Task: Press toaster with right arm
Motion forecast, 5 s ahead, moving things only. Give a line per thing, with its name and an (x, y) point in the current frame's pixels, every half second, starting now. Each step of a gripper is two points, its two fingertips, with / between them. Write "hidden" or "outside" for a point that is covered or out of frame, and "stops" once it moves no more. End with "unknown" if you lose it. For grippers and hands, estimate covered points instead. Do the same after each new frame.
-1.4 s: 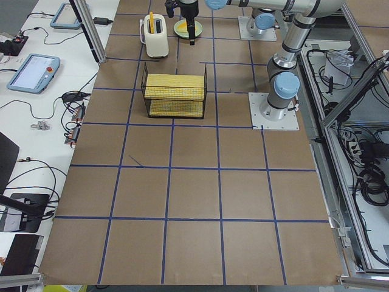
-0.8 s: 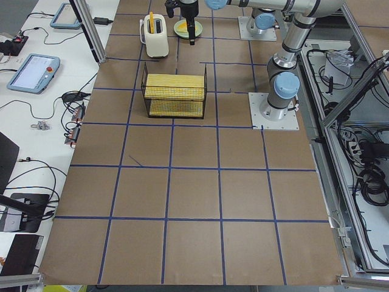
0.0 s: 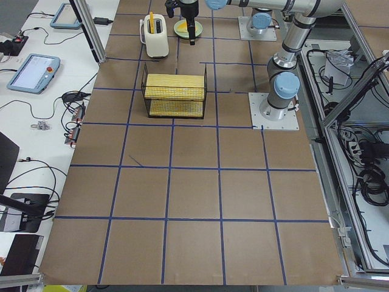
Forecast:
left gripper: outside outside outside (153, 7)/(153, 6) (154, 11)/(153, 11) (155, 16)/(154, 15) (155, 19)/(154, 18) (155, 21)/(154, 20) (154, 23)/(154, 22) outside outside

